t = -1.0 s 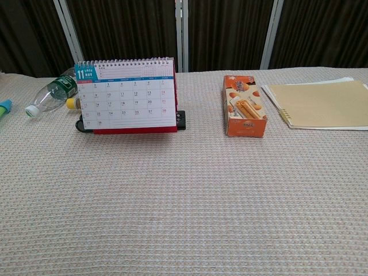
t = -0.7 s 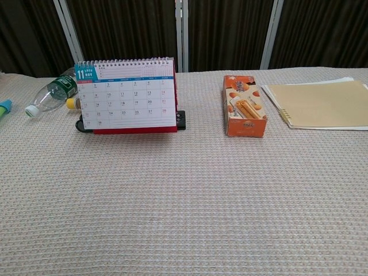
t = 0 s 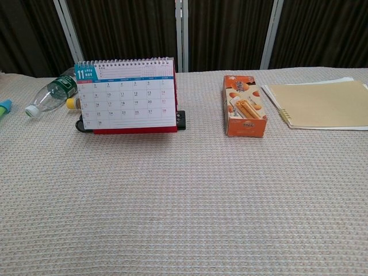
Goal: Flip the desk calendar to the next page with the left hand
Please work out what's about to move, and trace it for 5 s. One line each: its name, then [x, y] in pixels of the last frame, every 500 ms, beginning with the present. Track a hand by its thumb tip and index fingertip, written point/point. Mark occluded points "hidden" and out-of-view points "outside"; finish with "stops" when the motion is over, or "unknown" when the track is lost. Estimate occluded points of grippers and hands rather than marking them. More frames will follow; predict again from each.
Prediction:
spiral desk calendar: [127, 96] [127, 96] [127, 96] [128, 96] [132, 95] [136, 95] [138, 93] [141, 91] [140, 90] [140, 94] [140, 96]
black remote control: [131, 122] [131, 122] [131, 122] [131, 122] [134, 122] [137, 121] [138, 121] stops
left robot hand: outside outside [64, 135]/[86, 111] [82, 132]/[99, 114] [98, 128]/[113, 113] [109, 120]/[126, 109] [116, 104]/[134, 101] [122, 77]/[132, 60] [114, 81]/[125, 26] [107, 91]/[118, 35] [104, 88]/[114, 31]

